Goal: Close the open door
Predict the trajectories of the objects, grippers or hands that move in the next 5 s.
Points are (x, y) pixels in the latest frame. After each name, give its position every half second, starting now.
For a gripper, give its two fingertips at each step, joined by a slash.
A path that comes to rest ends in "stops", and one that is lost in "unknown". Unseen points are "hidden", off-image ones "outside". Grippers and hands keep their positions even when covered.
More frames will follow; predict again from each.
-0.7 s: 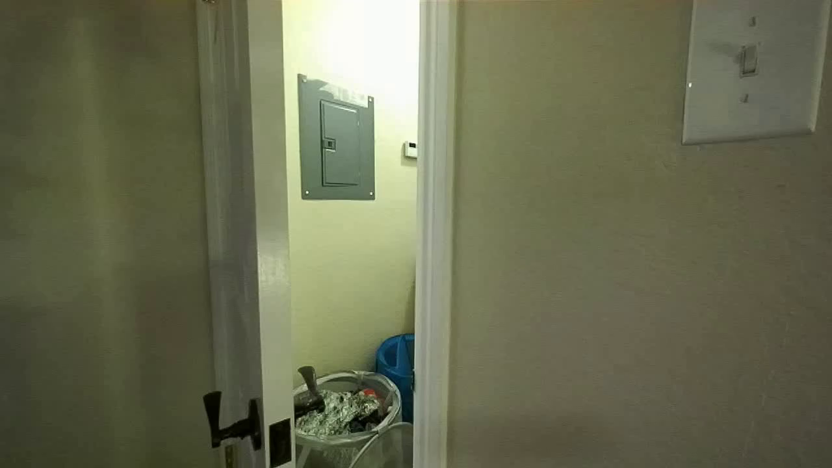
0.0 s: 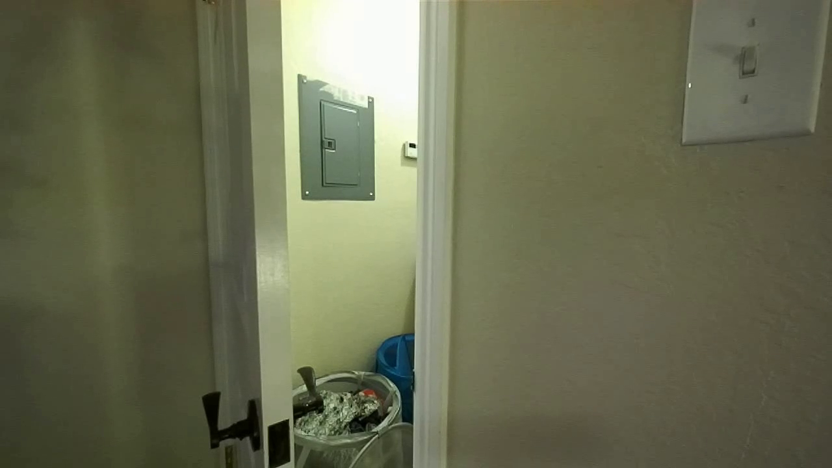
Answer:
white panel door: (252, 234) (252, 234) (252, 234) (252, 234) (256, 234) (270, 234) (291, 234) (311, 233) stops
gripper: outside outside (52, 329)/(59, 307) (184, 265)/(167, 255) (245, 250)/(233, 247) (273, 241)/(272, 241) (320, 239)/(317, 238) (365, 235)/(362, 235) (381, 235)/(378, 235) (382, 236)/(379, 235) (362, 245)/(347, 244)

